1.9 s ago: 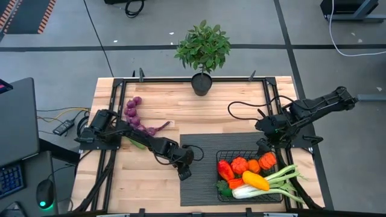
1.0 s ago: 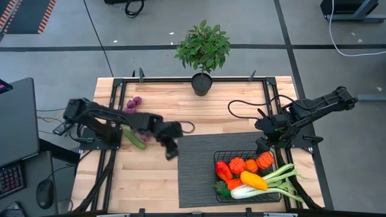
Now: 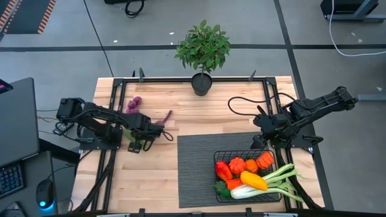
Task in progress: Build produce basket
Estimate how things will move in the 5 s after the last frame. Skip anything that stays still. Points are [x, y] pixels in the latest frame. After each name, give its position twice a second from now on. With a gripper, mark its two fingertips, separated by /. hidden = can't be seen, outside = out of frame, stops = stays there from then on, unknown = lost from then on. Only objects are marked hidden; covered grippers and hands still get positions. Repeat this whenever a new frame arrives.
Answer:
green cucumber: [134, 139] [134, 138] [169, 137] [198, 138] [220, 151] [230, 169] [230, 175] stops
robot's left gripper: [140, 132]/[136, 145] [142, 135]/[140, 144] [163, 137]/[164, 139] [198, 130]/[199, 132] [219, 144]/[219, 146] [230, 158]/[231, 165] [211, 138]/[214, 147] [172, 121]/[174, 130] [156, 118]/[159, 126] [152, 122]/[154, 129] [154, 121]/[156, 127]
robot's right gripper: [251, 148]/[259, 141] [250, 147]/[258, 140] [248, 144]/[256, 137] [248, 141]/[252, 136] [248, 140]/[251, 134] [248, 140]/[251, 134] [248, 140]/[251, 134] [247, 137]/[250, 131] [247, 137]/[250, 131] [248, 137]/[252, 131] [248, 136]/[253, 131]

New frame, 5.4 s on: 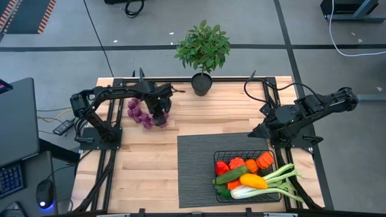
string of purple onions: [144, 115] [145, 114] [145, 114] [145, 114] [141, 113] [153, 112] [174, 123] [194, 146] [209, 150] [222, 145] [233, 147]
robot's left gripper: [159, 119]/[160, 120] [173, 109]/[174, 110] [165, 94]/[171, 99] [162, 103]/[168, 108] [164, 113]/[166, 115] [170, 114]/[171, 115] [192, 118]/[192, 118] [212, 142]/[212, 143] [227, 141]/[227, 142] [237, 137]/[236, 138] [241, 121]/[241, 122]
robot's right gripper: [248, 136]/[253, 130] [248, 136]/[253, 130] [248, 135]/[253, 130] [247, 134]/[253, 130] [245, 128]/[252, 125] [244, 128]/[250, 124] [242, 118]/[247, 114] [244, 119]/[245, 114] [245, 119]/[246, 113] [248, 118]/[245, 111] [233, 132]/[231, 118]

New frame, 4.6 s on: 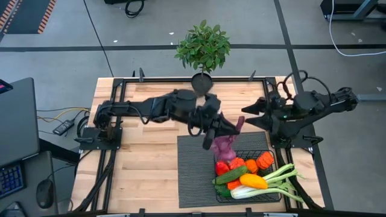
string of purple onions: [226, 144] [236, 147] [246, 151] [256, 154] [258, 161] [253, 167] [250, 166] [247, 164] stops
robot's left gripper: [238, 131]/[238, 132] [241, 121]/[241, 122] [250, 122]/[250, 122] [263, 134]/[263, 135] [266, 144]/[266, 145] [255, 157]/[258, 160] [250, 173]/[252, 176] [233, 173]/[236, 177] [216, 179]/[218, 184] [232, 154]/[234, 158] [236, 159]/[238, 165]
robot's right gripper: [245, 120]/[241, 111] [232, 136]/[229, 121] [239, 137]/[234, 119] [256, 119]/[254, 102] [259, 116]/[258, 100] [258, 116]/[258, 100] [258, 116]/[258, 101] [258, 117]/[258, 101] [259, 120]/[259, 105] [259, 122]/[259, 107] [257, 142]/[252, 126]

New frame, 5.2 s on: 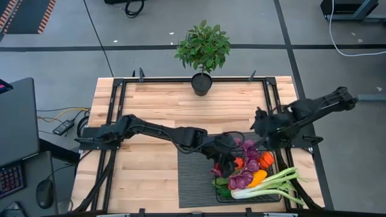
string of purple onions: [245, 165] [244, 167] [243, 169] [243, 171] [250, 166] [252, 176] [251, 182] [251, 186] stops
robot's left gripper: [235, 160]/[238, 166] [235, 160]/[237, 165] [235, 160]/[237, 165] [234, 158]/[237, 163] [228, 157]/[231, 162] [229, 152]/[231, 157] [228, 153]/[231, 158] [228, 154]/[230, 159] [223, 154]/[225, 159] [206, 159]/[207, 164] [201, 158]/[203, 163]
robot's right gripper: [255, 144]/[251, 129] [254, 154]/[250, 140] [250, 153]/[246, 139] [246, 151]/[245, 145] [257, 145]/[256, 139] [268, 156]/[270, 151] [270, 168]/[273, 163] [269, 172]/[273, 164] [276, 174]/[282, 164] [269, 172]/[275, 163] [264, 168]/[269, 159]

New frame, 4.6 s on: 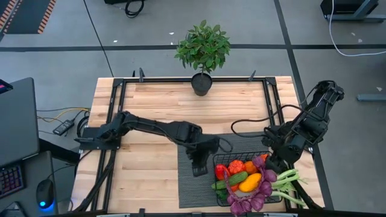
green cucumber: [230, 180] [230, 180] [231, 180] [232, 178] [233, 177] [233, 177] [233, 177] [235, 178] stops
robot's left gripper: [202, 161]/[203, 166] [201, 159]/[202, 164] [210, 159]/[211, 164] [214, 155]/[215, 159] [202, 150]/[203, 155] [194, 153]/[194, 158] [194, 155]/[195, 159] [198, 156]/[198, 160] [201, 154]/[202, 158] [187, 149]/[187, 154] [210, 143]/[210, 144]
robot's right gripper: [266, 169]/[271, 161] [264, 168]/[269, 159] [265, 167]/[270, 158] [265, 167]/[270, 158] [266, 167]/[270, 158] [263, 164]/[268, 154] [266, 161]/[270, 152] [267, 159]/[271, 150] [267, 159]/[271, 150] [266, 155]/[270, 146] [265, 143]/[267, 139]

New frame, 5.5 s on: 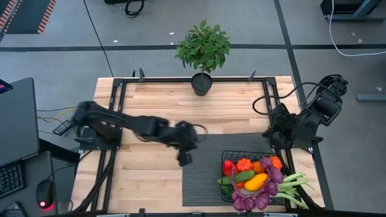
robot's left gripper: [199, 146]/[199, 146] [177, 125]/[177, 125] [159, 122]/[159, 122] [152, 123]/[152, 123] stops
robot's right gripper: [263, 136]/[263, 135] [258, 128]/[258, 128] [259, 119]/[259, 119] [258, 124]/[258, 124] [254, 115]/[254, 115] [240, 131]/[240, 131] [235, 128]/[235, 127] [240, 136]/[240, 136] [251, 139]/[251, 139] [254, 139]/[254, 139] [244, 142]/[244, 142]

